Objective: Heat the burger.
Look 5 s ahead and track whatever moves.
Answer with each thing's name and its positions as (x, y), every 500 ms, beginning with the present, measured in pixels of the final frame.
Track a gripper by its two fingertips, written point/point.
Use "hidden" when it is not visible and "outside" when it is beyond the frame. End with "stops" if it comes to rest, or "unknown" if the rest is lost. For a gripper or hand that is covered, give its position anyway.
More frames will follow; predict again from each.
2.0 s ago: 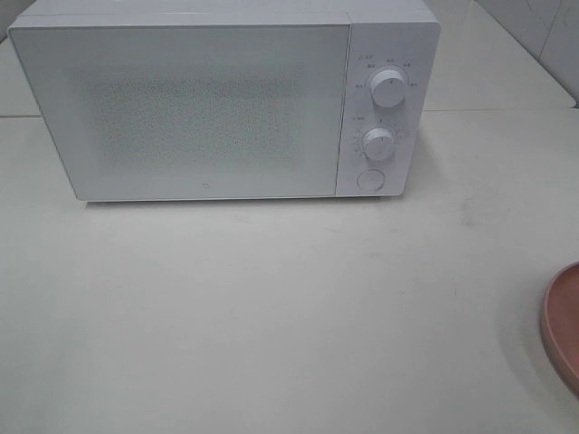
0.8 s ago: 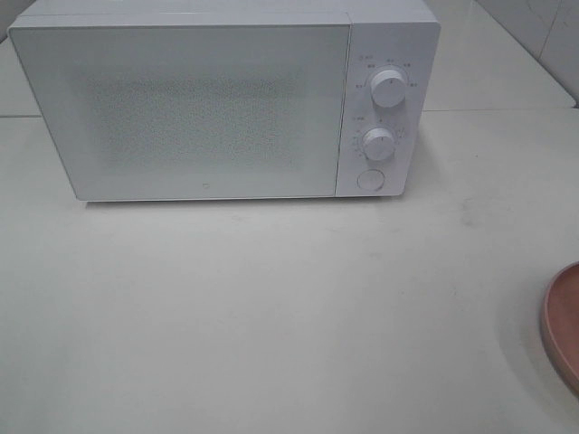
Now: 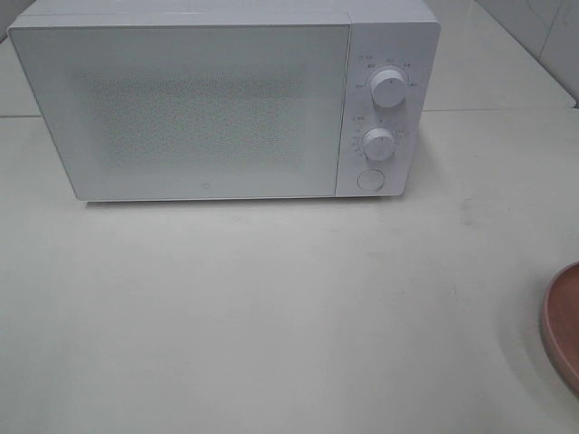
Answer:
black gripper: outside (577, 105)/(577, 104) (539, 93)/(546, 92) (476, 128)/(484, 127) (413, 164)/(421, 163) (390, 188)/(396, 187) (380, 182)/(386, 181) (394, 174)/(398, 178) (410, 176)/(411, 183) (411, 199)/(412, 206) (395, 207)/(396, 213)

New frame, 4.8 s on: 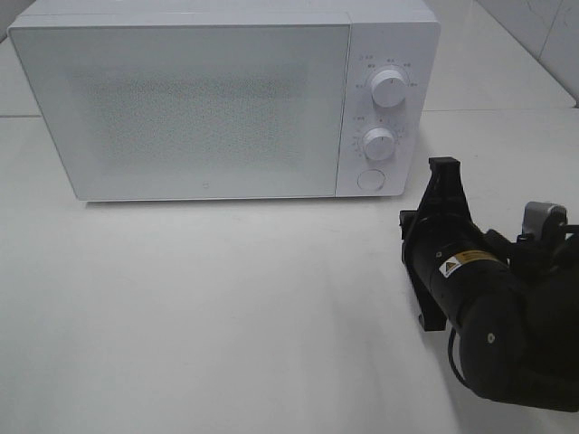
white microwave door: (193, 116) (193, 116) (193, 116) (193, 116) (193, 116) (192, 118) (154, 162) (129, 191) (125, 194) stops
black gripper: (403, 213)/(404, 220) (384, 197)/(385, 202) (371, 187)/(372, 193) (368, 179)/(369, 184) (366, 177)/(367, 183) (365, 175)/(366, 180) (365, 175)/(366, 180) (366, 176)/(367, 181) (371, 180)/(372, 185) (371, 194)/(373, 199) (367, 226)/(374, 229)

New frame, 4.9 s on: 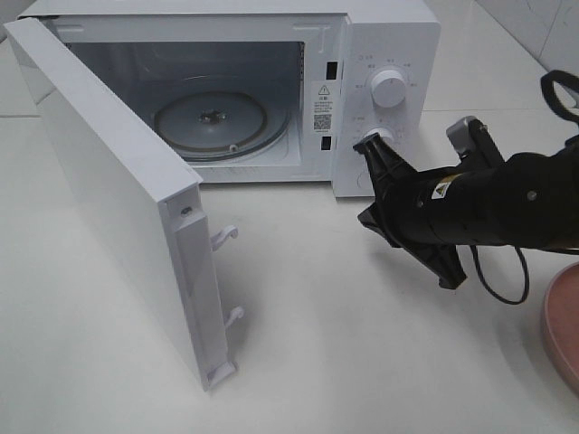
black gripper: (359, 215)/(363, 220) (397, 268)/(419, 267) (435, 321)/(475, 315) (492, 352)/(544, 338) (527, 351)/(577, 331) (529, 352)/(577, 330) (527, 365)/(577, 341) (523, 385)/(577, 360) (525, 389)/(577, 363) (547, 380)/(570, 367) (561, 371)/(569, 362)

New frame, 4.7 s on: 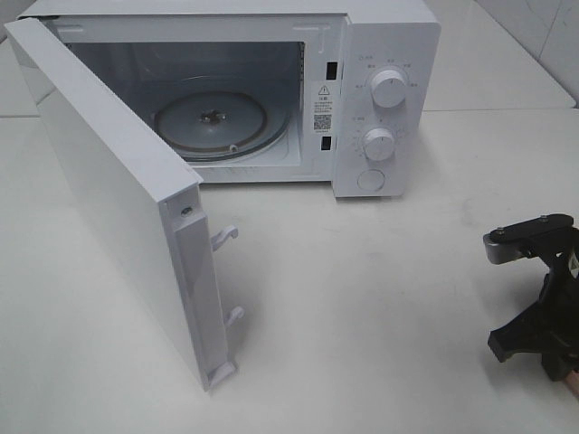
pink plate: (577, 333) hidden hidden hidden hidden hidden (577, 262) (575, 260) (556, 264) (530, 266) (498, 262)
burger: hidden hidden hidden hidden hidden hidden hidden (575, 217) (553, 225) (524, 231) (487, 225)
black gripper: (555, 377)/(566, 368) (564, 367)/(571, 358) (572, 356)/(575, 347) (577, 346)/(577, 337) (577, 333)/(577, 324) (577, 329)/(577, 319) (577, 330)/(577, 319) (576, 331)/(576, 319) (561, 334)/(562, 321) (543, 336)/(544, 322) (522, 330)/(523, 316)

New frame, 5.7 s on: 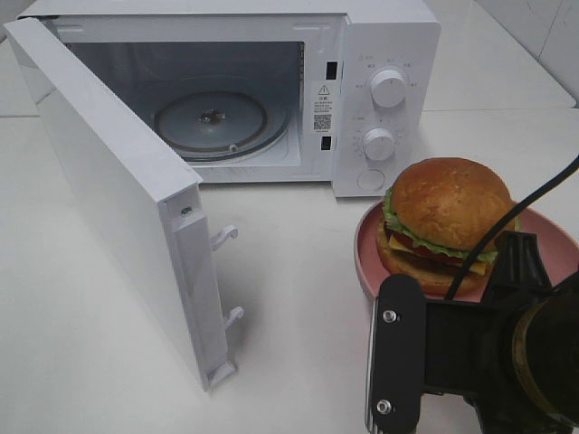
pink plate: (468, 266) (434, 248) (401, 228) (368, 210) (351, 212) (336, 210) (318, 201) (299, 183) (281, 184) (254, 171) (239, 156)
burger: (445, 227) (408, 210) (372, 192) (338, 176) (326, 181) (309, 182) (291, 174) (275, 154) (254, 159) (226, 147) (213, 131)
black gripper: (502, 330)/(503, 316) (478, 306)/(479, 293) (455, 277)/(456, 265) (432, 250)/(434, 239) (423, 250)/(425, 238) (411, 245)/(413, 233) (393, 233)/(395, 221) (368, 209)/(369, 198) (348, 207)/(350, 195) (314, 190)/(316, 179) (292, 173)/(294, 162)

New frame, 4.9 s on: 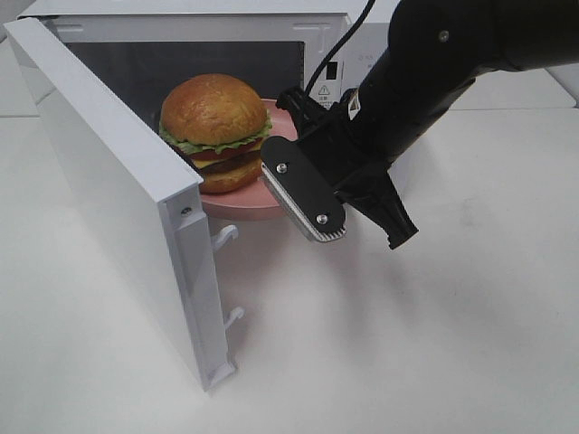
pink plate: (242, 158) (231, 148) (220, 139) (211, 127) (207, 119) (205, 116) stops
burger: (215, 133) (205, 125) (195, 116) (188, 103) (184, 95) (180, 93) stops
black gripper: (297, 175)/(299, 165) (280, 166)/(282, 155) (263, 156)/(265, 146) (250, 144)/(251, 134) (241, 138)/(242, 128) (233, 136)/(235, 126) (231, 138)/(232, 116) (234, 158)/(236, 95) (246, 167)/(248, 86) (281, 176)/(283, 92) (315, 192)/(318, 106)

